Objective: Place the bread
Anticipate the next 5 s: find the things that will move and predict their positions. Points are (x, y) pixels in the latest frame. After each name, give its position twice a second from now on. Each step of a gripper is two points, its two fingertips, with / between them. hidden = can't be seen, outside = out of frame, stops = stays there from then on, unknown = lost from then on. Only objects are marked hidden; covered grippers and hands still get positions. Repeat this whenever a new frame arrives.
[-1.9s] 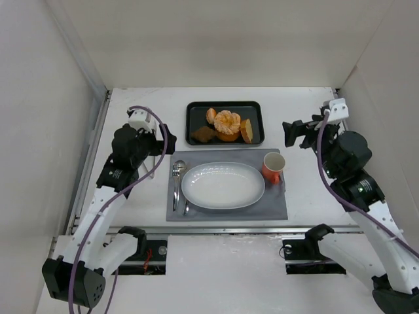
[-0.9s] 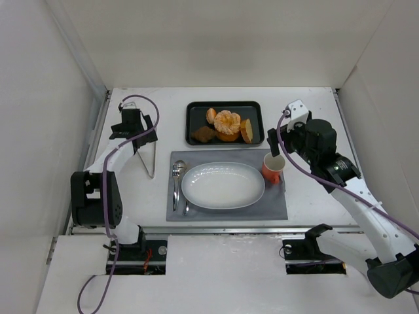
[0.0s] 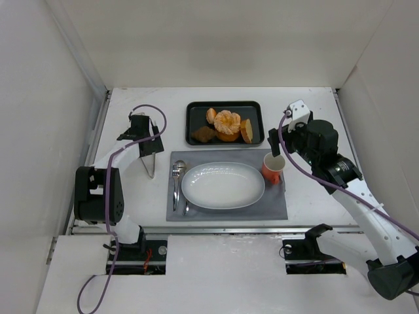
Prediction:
metal tongs: (146, 148) (146, 148) (146, 148) (146, 148) (146, 148) (145, 148) (145, 149) (149, 135) (155, 132) (174, 115) (187, 115)
robot's left gripper: (136, 155)/(158, 150) (138, 158)/(159, 153) (140, 162)/(160, 157) (141, 165)/(160, 161) (141, 164)/(158, 160) (144, 161)/(152, 159) (146, 160)/(150, 159) (150, 145)/(154, 144) (152, 141)/(158, 140) (168, 126)/(175, 125) (183, 124)/(190, 123)

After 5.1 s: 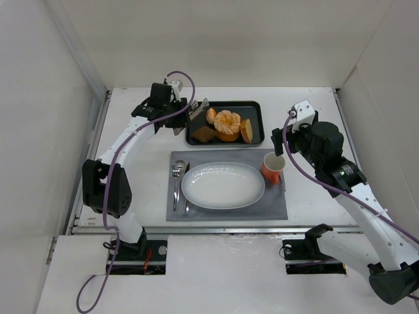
metal tongs: (190, 116) (194, 114) (197, 116) (199, 119) (200, 120) (200, 119) (200, 120) (196, 112) (198, 133) (203, 168) (211, 185)
small oval bread roll: (211, 116) (211, 116) (211, 116) (211, 116) (210, 116) (210, 116) (209, 115) (204, 104) (210, 123) (219, 158) (226, 176)
robot's left gripper: (183, 123)/(191, 123) (187, 121)/(195, 120) (190, 122)/(198, 122) (192, 124)/(200, 124) (192, 124)/(201, 125) (195, 127)/(203, 127) (197, 127)/(203, 128) (190, 116)/(197, 117) (195, 135)/(202, 137) (195, 180)/(202, 182) (202, 190)/(209, 193)

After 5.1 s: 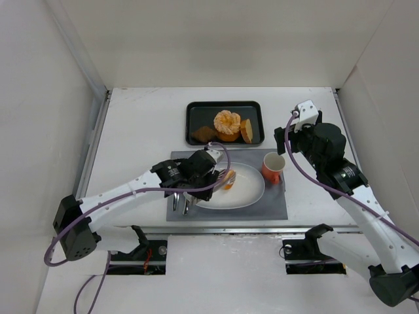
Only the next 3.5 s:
metal tongs: (213, 187) (217, 186) (214, 180) (192, 158) (158, 133) (151, 139) (150, 146) (150, 146)
robot's left gripper: (203, 192)/(211, 196) (203, 192)/(215, 197) (205, 185)/(216, 190) (188, 163)/(198, 165) (145, 142)/(154, 140) (147, 150)/(155, 149) (144, 158)/(159, 156) (139, 142)/(163, 137)

